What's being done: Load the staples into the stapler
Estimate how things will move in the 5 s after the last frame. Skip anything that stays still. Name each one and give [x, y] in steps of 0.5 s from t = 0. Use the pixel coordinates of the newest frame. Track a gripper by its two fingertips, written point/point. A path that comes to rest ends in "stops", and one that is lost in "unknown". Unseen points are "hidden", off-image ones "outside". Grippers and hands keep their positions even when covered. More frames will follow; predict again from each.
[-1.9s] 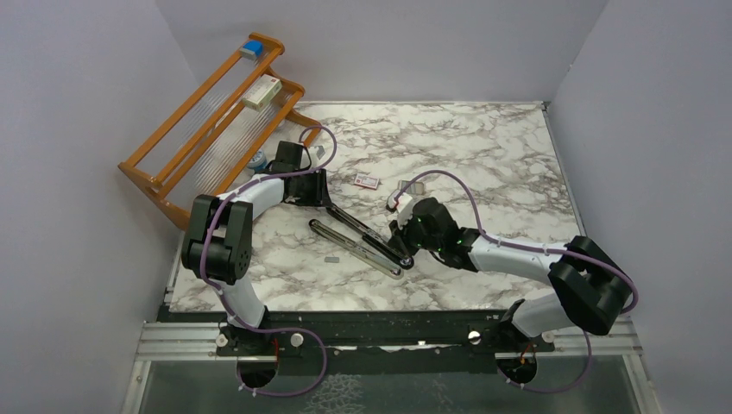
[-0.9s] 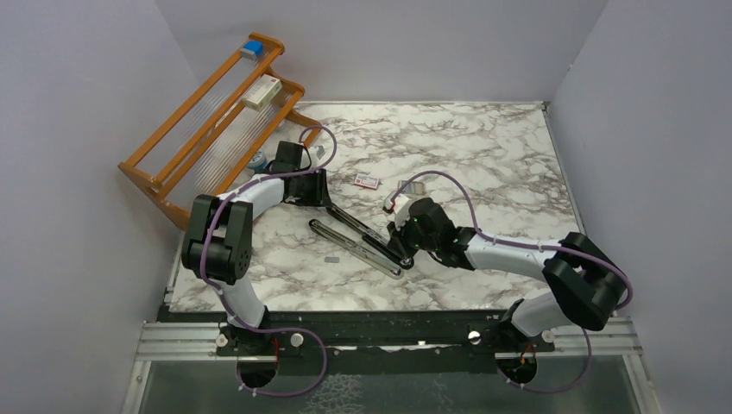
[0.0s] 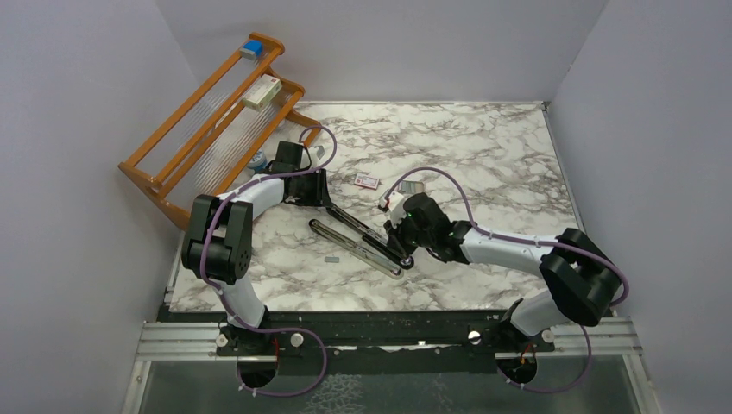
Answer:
robot's right gripper: [388, 244]/[389, 242] [389, 245]/[391, 243] [389, 246]/[392, 242] [389, 245]/[393, 239] [382, 240]/[388, 233] [380, 238]/[386, 231] [384, 240]/[390, 233] [394, 248]/[400, 241] [401, 250]/[408, 243] [372, 241]/[376, 230] [345, 259]/[345, 246]

